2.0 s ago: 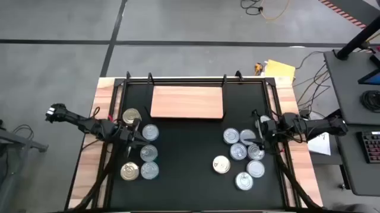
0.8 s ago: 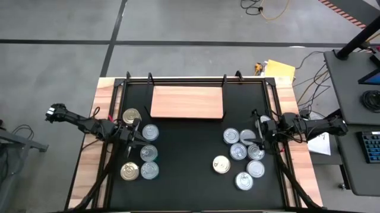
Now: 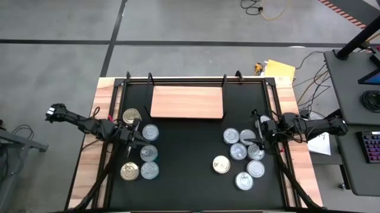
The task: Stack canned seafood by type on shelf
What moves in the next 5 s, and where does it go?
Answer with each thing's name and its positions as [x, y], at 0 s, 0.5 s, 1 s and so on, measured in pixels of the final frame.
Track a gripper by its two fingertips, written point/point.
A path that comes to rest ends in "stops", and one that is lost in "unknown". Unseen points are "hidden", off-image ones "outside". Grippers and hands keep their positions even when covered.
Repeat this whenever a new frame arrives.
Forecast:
left gripper: [148, 144]/[149, 141] [148, 144]/[149, 141] [146, 141]/[147, 138] [142, 136]/[143, 133] [143, 134]/[144, 131] [147, 134]/[148, 131] [151, 134]/[152, 131] [152, 137]/[153, 130] [152, 142]/[153, 128] stops
right gripper: [243, 140]/[243, 118] [243, 140]/[243, 118] [245, 138]/[243, 118] [247, 135]/[242, 117] [243, 136]/[238, 120] [236, 141]/[231, 126] [229, 146]/[224, 131] [228, 149]/[224, 136] [230, 152]/[226, 140] [230, 153]/[227, 143] [230, 153]/[227, 143]

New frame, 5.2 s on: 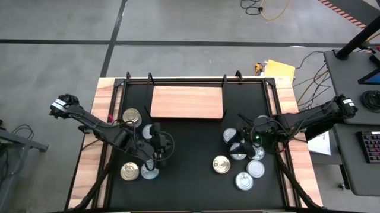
right gripper: [230, 153]/[227, 143] [230, 149]/[226, 140] [227, 147]/[226, 135] [227, 146]/[226, 131] [229, 146]/[228, 127] [232, 146]/[229, 127] stops

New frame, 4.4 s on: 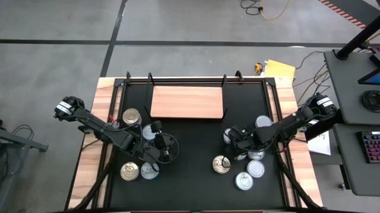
silver-lidded seafood can: [231, 136] [231, 136] [231, 136] [230, 137] [222, 140] [215, 143] stops
right gripper: [233, 145]/[230, 127] [233, 145]/[230, 128] [232, 144]/[230, 128] [231, 144]/[228, 129] [223, 147]/[221, 132] [216, 150]/[214, 135] [215, 152]/[213, 135] [222, 151]/[219, 133] [220, 150]/[217, 133] [217, 151]/[215, 135] [217, 151]/[215, 136]

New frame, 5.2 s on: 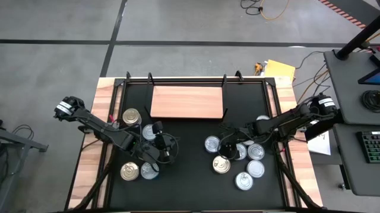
silver-lidded seafood can: [213, 144] [218, 143] [221, 142] [221, 142] [221, 142] hidden [221, 142] [221, 142] [221, 142] [223, 142] [208, 125]
left gripper: [149, 143]/[153, 125] [149, 143]/[153, 125] [149, 143]/[153, 125] [149, 143]/[153, 125] [154, 143]/[156, 126] [161, 145]/[155, 128] [164, 142]/[150, 125] [162, 140]/[147, 123] [161, 140]/[146, 123] [161, 139]/[145, 122] [159, 138]/[142, 121]
right gripper: [217, 151]/[216, 136] [221, 150]/[219, 135] [225, 149]/[224, 132] [227, 146]/[225, 129] [224, 148]/[224, 130] [221, 149]/[222, 131] [220, 149]/[222, 131] [220, 150]/[222, 132] [220, 150]/[222, 134] [221, 150]/[223, 134] [207, 132]/[210, 117]

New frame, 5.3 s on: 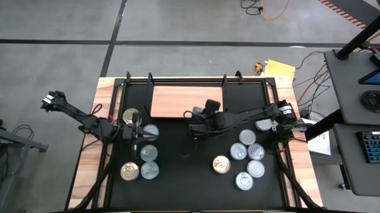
silver-lidded seafood can: [199, 114] [195, 111] [196, 112] [196, 111] [198, 111] [199, 110] [199, 109] [199, 109] [199, 108] [201, 108] [204, 108]
right gripper: [198, 122]/[201, 107] [195, 119]/[197, 104] [195, 120]/[197, 105] [196, 120]/[197, 104] [197, 120]/[199, 103] [197, 120]/[202, 101] [200, 117]/[202, 100] [208, 110]/[194, 100] [208, 111]/[194, 102] [209, 112]/[195, 103] [212, 111]/[198, 104]

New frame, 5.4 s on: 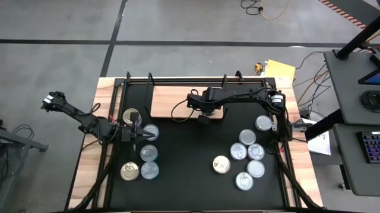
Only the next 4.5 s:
left gripper: [156, 136]/[138, 119] [156, 136]/[138, 119] [156, 136]/[138, 119] [157, 137]/[141, 120] [156, 146]/[142, 128] [154, 156]/[143, 137] [154, 161]/[146, 142] [153, 162]/[146, 143] stops
right gripper: [215, 111]/[200, 105] [220, 109]/[204, 106] [222, 109]/[203, 105] [223, 120]/[212, 105] [224, 135]/[214, 120] [225, 150]/[217, 135] [225, 156]/[217, 141] stops

